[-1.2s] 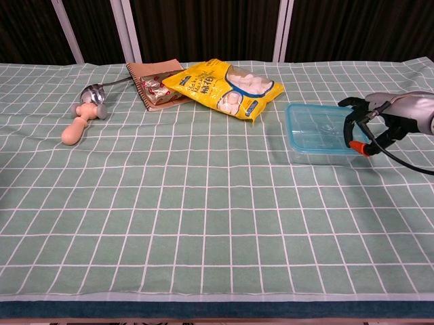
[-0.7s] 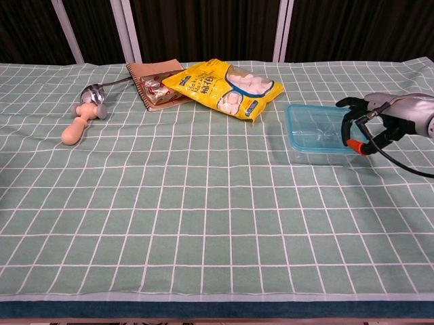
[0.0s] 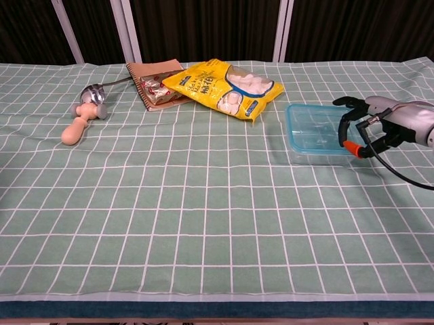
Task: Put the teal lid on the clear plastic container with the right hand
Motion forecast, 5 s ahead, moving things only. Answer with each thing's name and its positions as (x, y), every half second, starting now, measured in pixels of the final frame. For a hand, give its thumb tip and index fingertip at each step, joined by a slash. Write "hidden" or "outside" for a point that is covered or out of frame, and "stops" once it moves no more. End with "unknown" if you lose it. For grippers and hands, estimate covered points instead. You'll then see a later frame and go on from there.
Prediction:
right robot hand: (344, 143)/(342, 146) (334, 106)/(332, 109) (318, 85)/(317, 89) (299, 93)/(298, 96) (295, 103)/(295, 106) (298, 110)/(298, 113) (300, 113)/(299, 115) (300, 115)/(299, 118) (300, 117)/(300, 120) (305, 83)/(298, 41) outside

